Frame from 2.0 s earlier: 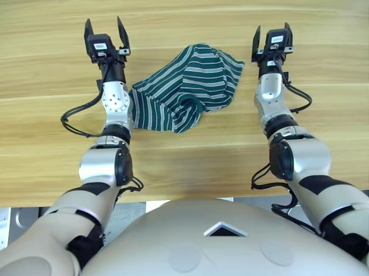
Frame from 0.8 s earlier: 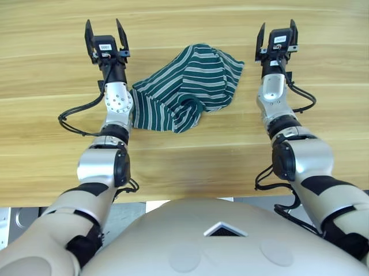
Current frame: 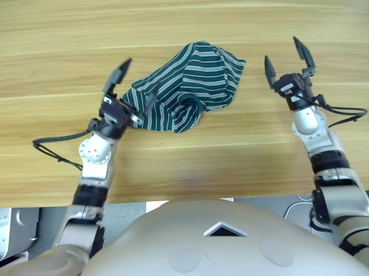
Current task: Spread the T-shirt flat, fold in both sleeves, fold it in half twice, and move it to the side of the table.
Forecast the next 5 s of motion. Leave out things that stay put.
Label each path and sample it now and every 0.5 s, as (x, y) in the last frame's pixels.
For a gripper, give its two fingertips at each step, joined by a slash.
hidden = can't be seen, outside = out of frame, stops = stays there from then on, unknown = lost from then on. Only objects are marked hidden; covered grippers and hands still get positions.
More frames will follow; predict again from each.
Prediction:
green striped T-shirt: (187, 88) (186, 90) (186, 90) (187, 88) (188, 86) (189, 84) (209, 99) (206, 34) (197, 28) (193, 60) (195, 76)
left gripper: (131, 58)/(160, 82) (183, 129)/(184, 148) (173, 105)/(176, 125) (170, 101)/(171, 118) (163, 98)/(164, 108) (157, 94)/(158, 97) (137, 83)/(139, 86) outside (134, 70)/(137, 72) (127, 85)/(129, 89) (146, 117)/(150, 127)
right gripper: (266, 55)/(293, 36) (234, 109)/(240, 88) (235, 100)/(240, 81) (231, 93)/(234, 78) (229, 92)/(230, 82) (227, 90)/(226, 87) (287, 71)/(287, 67) outside (259, 59)/(261, 56) (274, 81)/(275, 77) (267, 115)/(271, 107)

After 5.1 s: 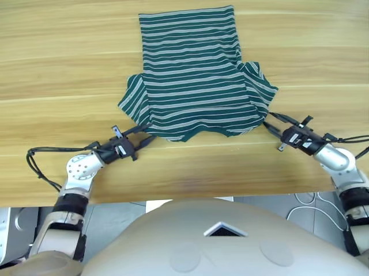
green striped T-shirt: (195, 79) (195, 78) (196, 79) (197, 88) (197, 88) (198, 87) (198, 87) (199, 87) (201, 86) stops
left gripper: (151, 124)/(156, 135) (103, 92)/(120, 107) (103, 66)/(122, 80) (100, 77)/(116, 90) (112, 88)/(122, 101) (122, 96)/(126, 108) (125, 94)/(126, 99) (129, 94)/(130, 97) (141, 82)/(142, 85) (170, 90)/(171, 93) (172, 91)/(178, 107)
right gripper: (264, 122)/(269, 112) (265, 107)/(279, 91) (212, 116)/(214, 104) (213, 124)/(217, 112) (227, 89)/(238, 74) (238, 62)/(256, 45) (240, 64)/(257, 47) (243, 63)/(260, 45) (240, 68)/(256, 51) (237, 70)/(254, 53) (243, 68)/(258, 51)

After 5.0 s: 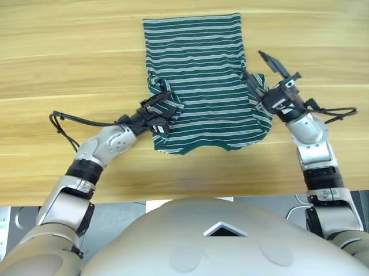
left gripper: (172, 91)/(178, 107) (135, 61)/(148, 79) (116, 47)/(133, 66) (118, 51)/(134, 68) (120, 54)/(136, 71) (122, 56)/(138, 73) (125, 57)/(141, 75) (126, 57)/(142, 75) (124, 57)/(140, 74) (124, 57)/(140, 74) (128, 60)/(143, 77)
right gripper: (243, 68)/(258, 51) (293, 80)/(304, 68) (279, 101)/(284, 90) (274, 108)/(278, 96) (277, 115)/(281, 104) (275, 107)/(278, 95) (271, 105)/(271, 93) (272, 98)/(272, 94) (268, 94)/(269, 91) (260, 85)/(262, 82) (236, 98)/(238, 95)

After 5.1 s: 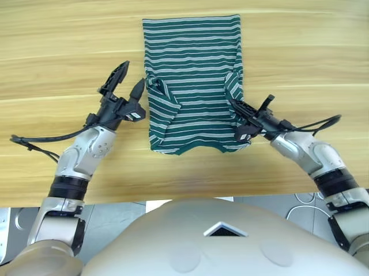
green striped T-shirt: (195, 85) (196, 85) (196, 87) (196, 87) (196, 87) (196, 87) (196, 96) (194, 107) (191, 83) (189, 64) (189, 63)
left gripper: (129, 60)/(144, 78) (144, 76)/(154, 94) (135, 113)/(141, 135) (144, 124)/(146, 145) (159, 126)/(158, 146) (160, 137)/(159, 144) (161, 148)/(160, 151) (160, 155)/(159, 158) (147, 87)/(148, 90) (138, 32)/(140, 36) (136, 30)/(143, 38)
right gripper: (231, 102)/(232, 99) (230, 110)/(234, 99) (252, 136)/(257, 123) (251, 143)/(254, 129) (243, 144)/(244, 130) (239, 145)/(237, 134) (240, 151)/(239, 148) (242, 147)/(241, 144) (235, 79)/(236, 75) (228, 23)/(230, 20) (218, 24)/(224, 14)

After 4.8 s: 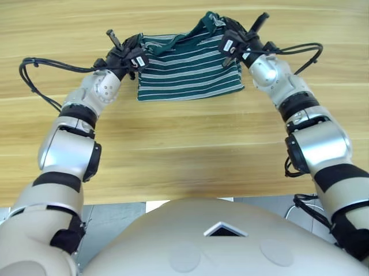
green striped T-shirt: (189, 62) (189, 64) (189, 64) (210, 86) (214, 87) (214, 88) (214, 88) (213, 89) (211, 96) (227, 95) (206, 101)
left gripper: (140, 34)/(142, 38) (131, 25)/(144, 38) (65, 18)/(83, 25) (58, 32)/(80, 29) (72, 36)/(90, 33) (82, 34)/(100, 32) (93, 32)/(110, 32) (99, 32)/(115, 32) (107, 26)/(124, 29) (140, 10)/(157, 24) (162, 65)/(170, 80)
right gripper: (221, 20)/(223, 17) (215, 28)/(225, 10) (164, 80)/(162, 62) (212, 98)/(225, 79) (182, 108)/(191, 92) (183, 105)/(190, 89) (185, 102)/(192, 86) (180, 115)/(185, 99) (185, 125)/(188, 110) (229, 108)/(243, 87) (235, 84)/(251, 65)

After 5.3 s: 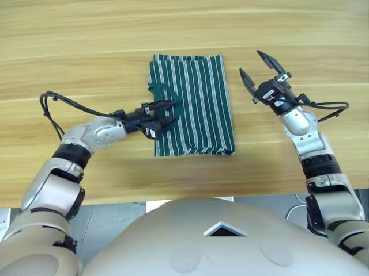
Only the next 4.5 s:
green striped T-shirt: (191, 105) (192, 106) (193, 107) (193, 107) (193, 107) (193, 106) (190, 106) (191, 110) (190, 99) (191, 87)
left gripper: (177, 102)/(178, 117) (165, 118)/(166, 136) (156, 131)/(157, 151) (163, 134)/(162, 152) (170, 137)/(167, 154) (168, 134)/(166, 142) (165, 134)/(163, 137) (162, 140)/(161, 143) (153, 111)/(154, 115) (155, 83)/(156, 87)
right gripper: (240, 68)/(257, 50) (239, 110)/(245, 95) (237, 144)/(236, 131) (235, 146)/(233, 134) (233, 149)/(231, 137) (229, 148)/(228, 142) (226, 145)/(225, 142) (232, 140)/(231, 136) (231, 98)/(231, 94) (232, 68)/(233, 64)

